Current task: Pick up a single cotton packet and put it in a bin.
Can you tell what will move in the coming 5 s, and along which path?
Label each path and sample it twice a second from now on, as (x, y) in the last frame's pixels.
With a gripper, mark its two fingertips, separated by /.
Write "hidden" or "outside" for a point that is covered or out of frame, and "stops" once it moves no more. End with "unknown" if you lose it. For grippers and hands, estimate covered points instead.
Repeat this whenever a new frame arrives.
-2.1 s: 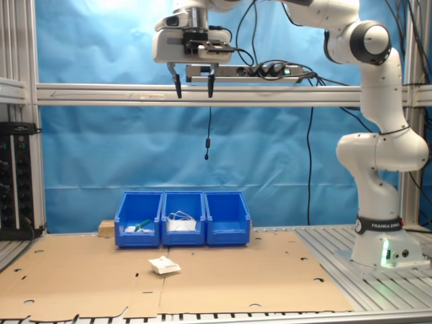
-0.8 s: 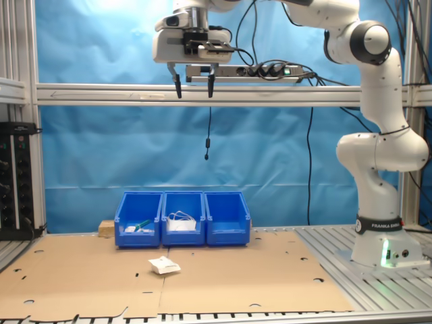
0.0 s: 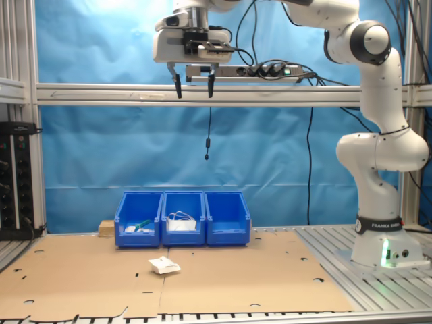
robot gripper: (180, 98)/(210, 97) (180, 98)/(210, 97) (180, 98)/(210, 97) (180, 98)/(210, 97) (180, 98)/(210, 98) (169, 121)/(200, 119) (157, 149)/(187, 146) (151, 187)/(181, 182) (149, 223)/(178, 217) (147, 249)/(176, 243) (145, 266)/(174, 260)

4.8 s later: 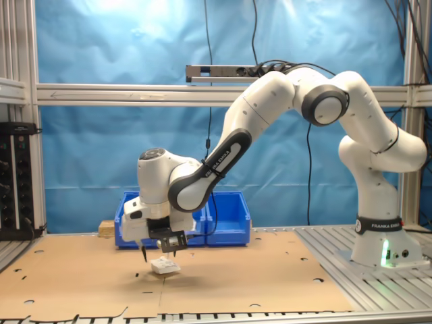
white cotton packet: (165, 265) (162, 265) (160, 265) (159, 265) (159, 265) (159, 265) (159, 265) (158, 264) (158, 263) (158, 263) (164, 256)
robot gripper: (146, 263)/(175, 257) (145, 270)/(174, 265) (144, 275)/(172, 269) (143, 275)/(171, 269) (143, 274)/(171, 269) (142, 273)/(170, 268) (142, 273)/(170, 268) (149, 272)/(164, 269) (152, 271)/(161, 269) (153, 271)/(161, 269) (160, 263)/(168, 261)

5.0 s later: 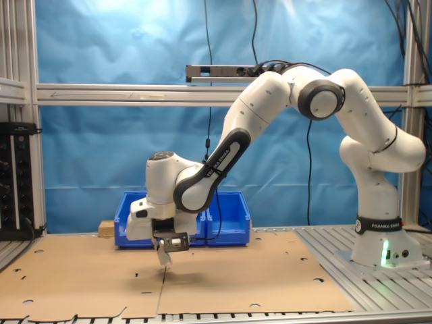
white cotton packet: (164, 256) (177, 235) (190, 215) (203, 194) (214, 192) (222, 192) (226, 192) (227, 192) (227, 191) (227, 191) (223, 212)
robot gripper: (160, 263)/(168, 261) (173, 239)/(181, 238) (186, 216)/(193, 216) (199, 193)/(206, 193) (210, 191)/(217, 191) (218, 190)/(225, 190) (222, 191)/(229, 191) (223, 190)/(230, 190) (223, 190)/(230, 190) (223, 190)/(230, 190) (219, 195)/(234, 194)

